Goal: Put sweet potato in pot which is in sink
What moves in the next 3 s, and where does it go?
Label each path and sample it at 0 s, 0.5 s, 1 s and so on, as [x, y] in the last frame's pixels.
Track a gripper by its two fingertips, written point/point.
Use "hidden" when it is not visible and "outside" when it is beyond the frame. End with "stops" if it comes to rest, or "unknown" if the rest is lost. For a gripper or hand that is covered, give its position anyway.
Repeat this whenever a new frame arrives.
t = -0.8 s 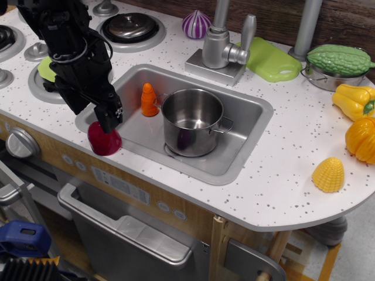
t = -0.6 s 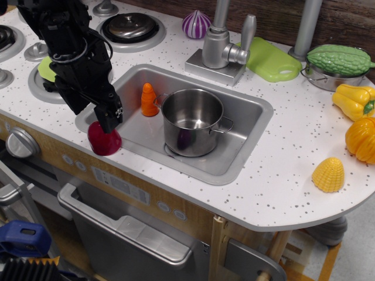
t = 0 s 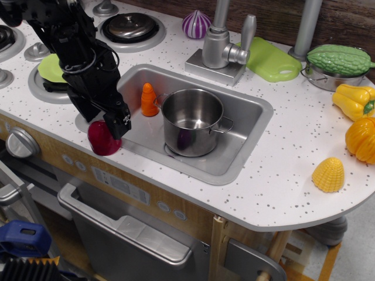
dark red sweet potato: [104, 138] [104, 138] [103, 139] [103, 139] [110, 130] [119, 118] [129, 106]
black robot gripper: [88, 120]/[118, 138] [93, 120]/[122, 138] [92, 127]/[120, 144] [90, 134]/[118, 150] [98, 126]/[124, 142] [108, 114]/[133, 130] [118, 102]/[142, 118]

